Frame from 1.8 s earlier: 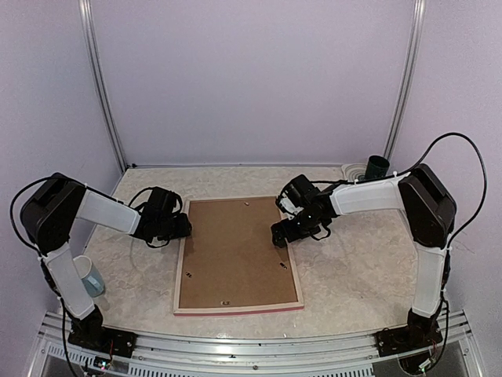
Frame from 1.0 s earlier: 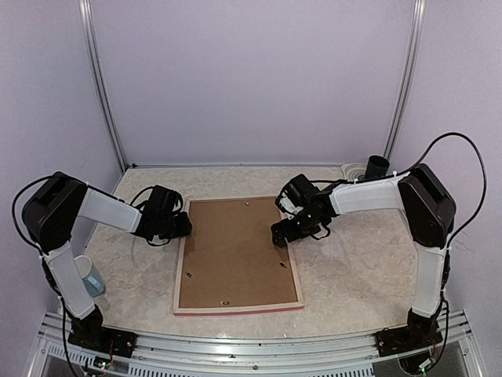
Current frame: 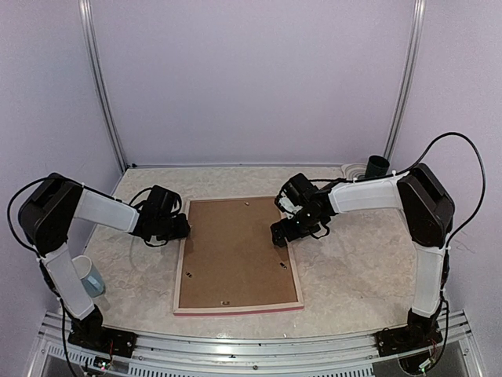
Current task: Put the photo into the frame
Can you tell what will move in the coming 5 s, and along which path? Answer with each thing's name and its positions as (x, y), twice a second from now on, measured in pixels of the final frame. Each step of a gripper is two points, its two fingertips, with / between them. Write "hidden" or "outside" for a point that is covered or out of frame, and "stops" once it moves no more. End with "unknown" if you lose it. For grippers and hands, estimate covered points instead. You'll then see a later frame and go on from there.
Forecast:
robot's left gripper: (181, 231)/(189, 229) (182, 229)/(187, 228) (183, 227)/(188, 226) (182, 226)/(192, 224) (178, 227)/(189, 225) (179, 222)/(190, 220) (182, 223)/(193, 222) stops
robot's right gripper: (274, 242)/(298, 232) (274, 242)/(298, 232) (274, 242)/(294, 233) (271, 242)/(292, 231) (261, 238)/(285, 221) (254, 240)/(277, 222) stops

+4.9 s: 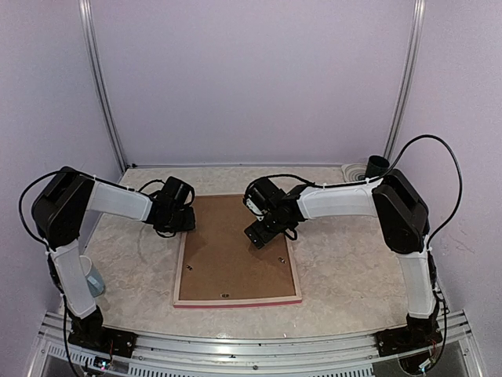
wooden picture frame with brown backing: (237, 249) (235, 249) (241, 247) (247, 247) (262, 260) stops
robot's left gripper: (182, 224)/(190, 223) (183, 223)/(188, 223) (184, 223)/(189, 223) (195, 225)/(199, 224) (210, 232)/(217, 231) (205, 219)/(213, 218) (210, 229)/(217, 229) (213, 228)/(217, 228) (210, 228)/(218, 228) (208, 228)/(217, 226) (205, 222)/(216, 219)
robot's right gripper: (253, 240)/(276, 222) (252, 240)/(275, 222) (253, 239)/(276, 220) (252, 213)/(278, 195) (255, 222)/(280, 206) (251, 240)/(275, 224) (250, 239)/(274, 223) (250, 241)/(273, 224) (248, 244)/(270, 227) stops

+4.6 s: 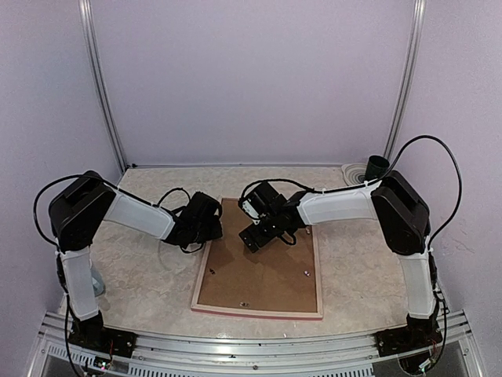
robot's left gripper: (208, 229)/(217, 227) (205, 221)/(216, 218) (213, 220)/(223, 218) (205, 222)/(216, 221) (210, 221)/(218, 219) (212, 221)/(217, 221) (213, 221)/(217, 221) (212, 222)/(216, 222) (212, 222)/(216, 223) (209, 223)/(218, 223) (195, 238)/(202, 237)
robot's right gripper: (245, 244)/(268, 227) (245, 244)/(268, 227) (245, 244)/(268, 227) (246, 247)/(269, 230) (247, 249)/(269, 233) (247, 249)/(269, 233) (247, 249)/(269, 233) (246, 249)/(269, 233) (246, 249)/(269, 233) (246, 249)/(269, 233) (241, 232)/(264, 216)

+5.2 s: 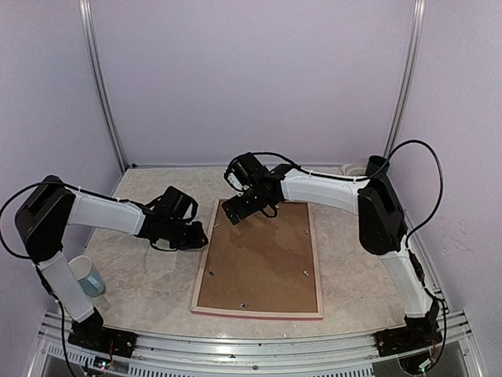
wooden picture frame with brown backing: (260, 258) (260, 258) (260, 258) (263, 258) (272, 258) (277, 258) stops
robot's left gripper: (201, 243)/(208, 242) (224, 246)/(226, 246) (205, 234)/(211, 233) (197, 246)/(206, 245) (209, 249)/(218, 248) (207, 253)/(215, 251) (218, 256)/(227, 255) (221, 255)/(227, 254) (221, 255)/(227, 254) (221, 254)/(228, 253) (210, 243)/(219, 241)
robot's right gripper: (230, 215)/(254, 201) (233, 219)/(258, 208) (235, 224)/(259, 213) (236, 225)/(261, 214) (236, 222)/(262, 212) (234, 217)/(260, 209) (232, 221)/(257, 213) (229, 226)/(253, 215) (229, 233)/(252, 219) (234, 224)/(258, 211) (238, 226)/(261, 213)

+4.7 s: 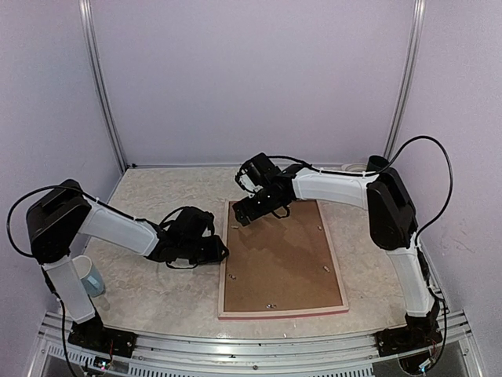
robot's left gripper: (220, 254)/(227, 252) (207, 238)/(216, 235) (217, 225)/(226, 222) (218, 233)/(227, 231) (223, 229)/(232, 226) (222, 232)/(231, 230) (223, 230)/(231, 229) (224, 229)/(228, 228) (219, 229)/(229, 228) (218, 221)/(229, 221) (219, 225)/(230, 226)
robot's right gripper: (237, 219)/(261, 207) (237, 226)/(260, 214) (236, 229)/(258, 216) (235, 231)/(257, 218) (251, 234)/(274, 221) (266, 219)/(291, 206) (275, 219)/(300, 207) (278, 213)/(304, 202) (282, 212)/(309, 201) (315, 231)/(341, 224) (319, 239)/(336, 236)

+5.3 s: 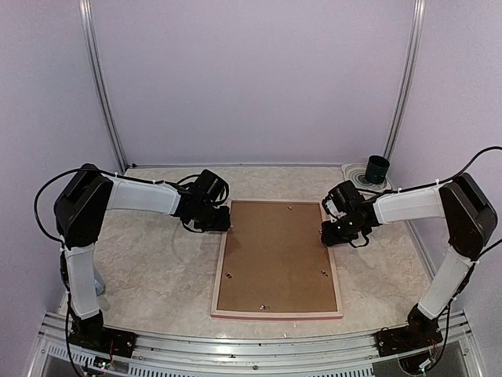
robot's left gripper: (219, 226)/(230, 226) (219, 227)/(230, 228) (219, 227)/(228, 228) (217, 226)/(227, 227) (217, 226)/(227, 227) (207, 225)/(218, 224) (206, 240)/(217, 239) (214, 239)/(225, 237) (220, 243)/(231, 242) stops
robot's right gripper: (323, 239)/(331, 238) (324, 239)/(330, 238) (323, 238)/(330, 238) (323, 238)/(328, 237) (323, 238)/(328, 237) (319, 234)/(328, 233) (314, 220)/(329, 217) (312, 228)/(327, 225) (318, 231)/(333, 228) (322, 230)/(334, 228) (323, 229)/(332, 228)

